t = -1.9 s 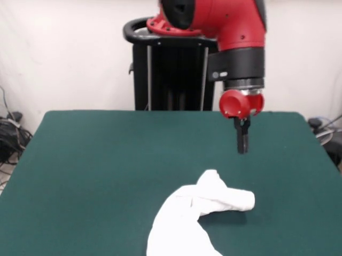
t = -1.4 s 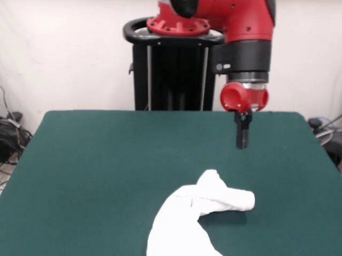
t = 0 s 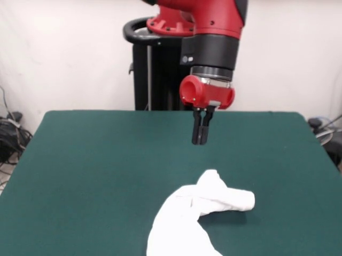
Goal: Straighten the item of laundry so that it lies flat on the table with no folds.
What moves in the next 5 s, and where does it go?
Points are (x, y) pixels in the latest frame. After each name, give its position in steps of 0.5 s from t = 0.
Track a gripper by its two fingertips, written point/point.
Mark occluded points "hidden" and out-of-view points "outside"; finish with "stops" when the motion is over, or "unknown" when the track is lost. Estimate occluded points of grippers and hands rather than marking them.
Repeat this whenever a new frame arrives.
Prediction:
gripper: (201, 142)/(201, 142) (195, 142)/(195, 142) (192, 147)/(192, 147) (207, 162)/(207, 162) (222, 166)/(222, 166) (232, 169)/(232, 169) (240, 172)/(240, 172) (236, 175)/(236, 175) (230, 180)/(230, 180) (230, 186)/(230, 186) (228, 192)/(228, 192)

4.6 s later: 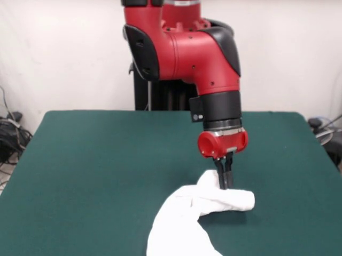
gripper: (230, 185)/(230, 185) (228, 191)/(228, 191) (227, 197)/(227, 197) (226, 197)/(226, 197) (227, 197)/(226, 198) (232, 195)/(222, 200) (234, 195)/(224, 200) (239, 195)/(229, 200) (237, 205)/(228, 211) (236, 208)/(227, 213) (231, 211)/(231, 211)

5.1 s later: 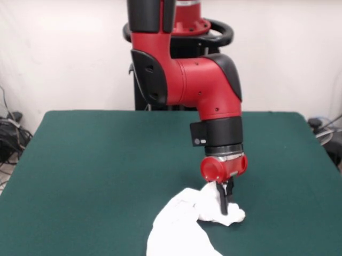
white towel: (187, 227) (183, 216) (180, 206) (185, 190) (191, 143) (195, 130) (205, 123) (234, 126) (248, 124) (201, 124) (198, 122)
gripper: (231, 211)/(231, 211) (229, 205)/(229, 205) (200, 161)/(200, 161) (196, 122)/(196, 122) (201, 80)/(201, 80) (206, 50)/(206, 50) (214, 21)/(214, 21) (242, 1)/(242, 1) (279, 27)/(279, 27) (253, 40)/(253, 40) (213, 36)/(213, 36)

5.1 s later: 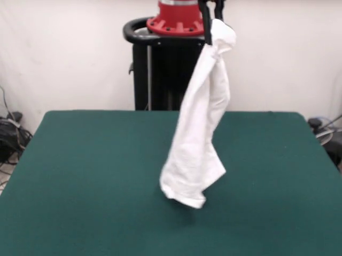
white towel: (198, 122) (208, 127) (208, 131) (208, 131) (215, 133) (215, 138) (215, 140) (218, 140) (219, 145) (234, 154) (239, 157)
gripper: (219, 38)/(219, 38) (228, 46)/(228, 46) (229, 50)/(229, 50) (229, 50)/(229, 50) (243, 52)/(243, 52) (241, 62)/(241, 62) (240, 66)/(240, 66) (250, 67)/(250, 67) (247, 65)/(247, 65) (265, 68)/(265, 68) (264, 64)/(264, 64)

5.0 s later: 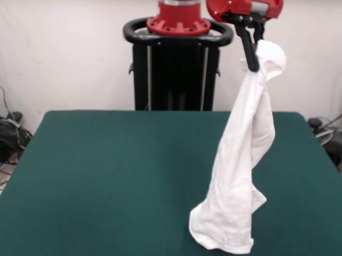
white towel: (239, 157) (252, 164) (321, 191) (330, 207) (318, 206) (294, 210) (269, 212) (236, 215) (223, 215) (220, 213) (216, 211)
gripper: (264, 66)/(264, 66) (278, 59)/(278, 59) outside outside (341, 114)/(341, 114) (311, 128)/(311, 128) (270, 129)/(270, 129) (236, 139)/(236, 139) (222, 143)/(222, 143) (219, 140)/(219, 140) (215, 141)/(215, 141)

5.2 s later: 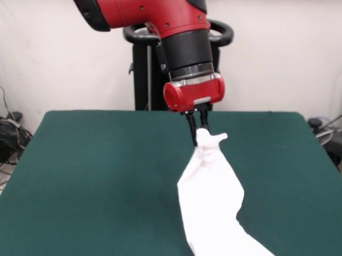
white towel: (214, 210) (206, 209) (201, 208) (197, 207) (194, 209) stops
gripper: (208, 141)/(208, 141) (194, 142)/(194, 142) (182, 140)/(182, 140) (181, 135)/(165, 141) (182, 131)/(166, 137) (169, 101)/(150, 106) (178, 91)/(159, 95) (187, 91)/(168, 96) (209, 103)/(193, 108) (212, 119)/(197, 125) (211, 122)/(195, 129)

